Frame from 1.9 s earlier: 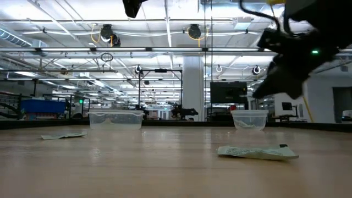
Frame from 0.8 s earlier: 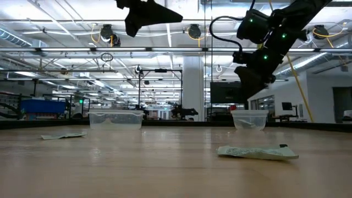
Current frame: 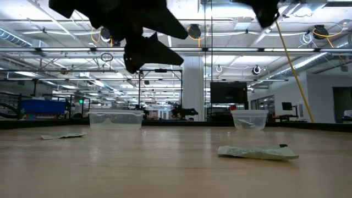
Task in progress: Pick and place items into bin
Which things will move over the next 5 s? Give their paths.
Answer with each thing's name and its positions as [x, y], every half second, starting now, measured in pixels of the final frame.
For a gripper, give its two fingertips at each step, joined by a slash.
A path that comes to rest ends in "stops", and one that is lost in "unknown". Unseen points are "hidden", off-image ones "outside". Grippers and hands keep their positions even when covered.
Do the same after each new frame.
printed white packet with black mark: [258, 152] [258, 152] [258, 152] [258, 152] [255, 151] [236, 140] [194, 115] [155, 89] [130, 81] [123, 99] [125, 112]
robot's left gripper: [185, 62]/[189, 38] [213, 69]/[219, 40] [264, 92]/[287, 80] [272, 135]/[295, 132] [264, 151]/[286, 154] [269, 150]/[273, 151] [233, 133]/[233, 133] [165, 88]/[165, 88] [142, 76]/[142, 76] [128, 98]/[130, 98] [144, 69]/[146, 67]
robot's right gripper: outside/[232, 2] outside outside outside outside outside outside outside outside outside outside

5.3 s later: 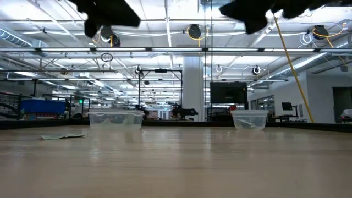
small white packet: [64, 136] [64, 136] [64, 136] [63, 136] [62, 135] [65, 134] [101, 124] [158, 101] [224, 84] [243, 101] [248, 117]
robot's left gripper: [141, 25]/[142, 22] outside outside outside outside outside outside outside outside outside outside
robot's right gripper: outside/[219, 10] [129, 60]/[133, 62] [63, 102]/[76, 99] [41, 131]/[57, 125] [52, 132]/[67, 131] [57, 138]/[63, 137] [85, 116]/[87, 116] [148, 103]/[148, 103] [219, 78]/[219, 78] [240, 101]/[241, 101] [236, 103]/[241, 103]

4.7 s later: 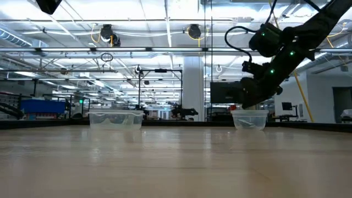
small white packet: [247, 112] [249, 121] stops
robot's left gripper: outside outside [89, 26]/[77, 3] outside outside outside outside outside outside outside outside
robot's right gripper: [243, 108]/[245, 107] [228, 88]/[232, 90] [240, 26]/[236, 36] outside/[247, 3] outside/[246, 3] outside/[246, 2] outside/[246, 4] stops

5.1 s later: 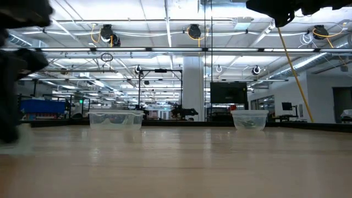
white paper packet: [12, 140] [111, 135] [111, 135] [111, 135] [111, 135] [111, 130] [111, 118] [117, 90] [119, 100] [116, 117] [116, 121]
robot's left gripper: [18, 146]/[16, 147] [115, 83]/[115, 83] [136, 59]/[136, 59] [135, 116]/[133, 118] [135, 132]/[134, 138] [129, 141]/[127, 144] [128, 134]/[128, 134] [134, 81]/[134, 81] [130, 99]/[130, 99] [135, 90]/[138, 88] [127, 35]/[125, 32]
robot's right gripper: outside/[246, 5] outside/[246, 6] outside/[246, 8] outside/[246, 7] outside/[246, 8] outside/[246, 9] outside/[247, 9] outside/[247, 11] outside/[246, 12] outside/[246, 12] [257, 16]/[255, 18]

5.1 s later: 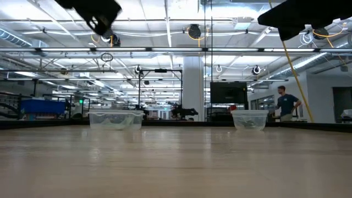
robot's left gripper: [122, 15]/[122, 14] outside outside outside [43, 7]/[38, 5] [57, 26]/[53, 24] stops
robot's right gripper: [258, 19]/[258, 19] outside outside [309, 21]/[309, 21] [298, 35]/[298, 35] [292, 48]/[292, 48] [288, 49]/[288, 49] [288, 51]/[288, 51] [288, 48]/[287, 48] stops

